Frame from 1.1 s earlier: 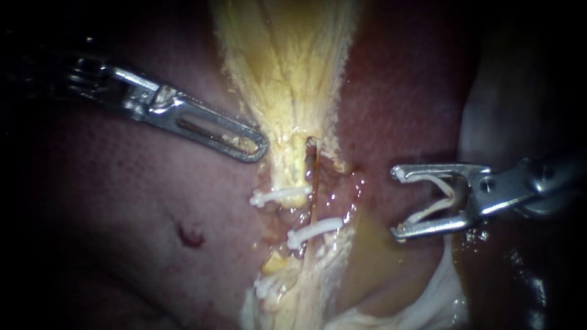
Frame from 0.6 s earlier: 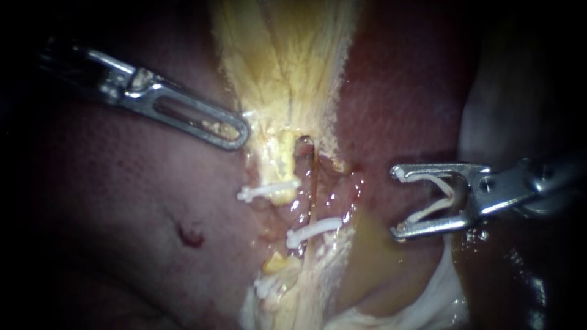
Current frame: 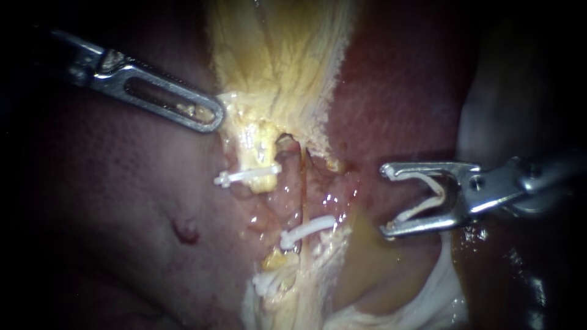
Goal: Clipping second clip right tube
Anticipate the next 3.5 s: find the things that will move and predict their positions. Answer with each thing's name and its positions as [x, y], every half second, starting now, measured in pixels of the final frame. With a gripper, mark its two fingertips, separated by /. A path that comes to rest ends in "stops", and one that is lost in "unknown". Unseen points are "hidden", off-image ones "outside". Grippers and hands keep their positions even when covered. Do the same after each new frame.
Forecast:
white V-shaped surgical clip: [417, 197] [382, 204] [346, 210] [325, 221] [314, 235] [308, 249] stops
closed white clip: [307, 230] [307, 230] [307, 230] [306, 235] [303, 243] [301, 250] [305, 250] [309, 248]
right gripper: [382, 169]/[382, 233] [352, 179]/[348, 236] [321, 189]/[314, 240] [299, 202]/[294, 251] [281, 219]/[285, 267] [269, 235]/[279, 283] [268, 249]/[275, 276] [271, 254]/[275, 267]

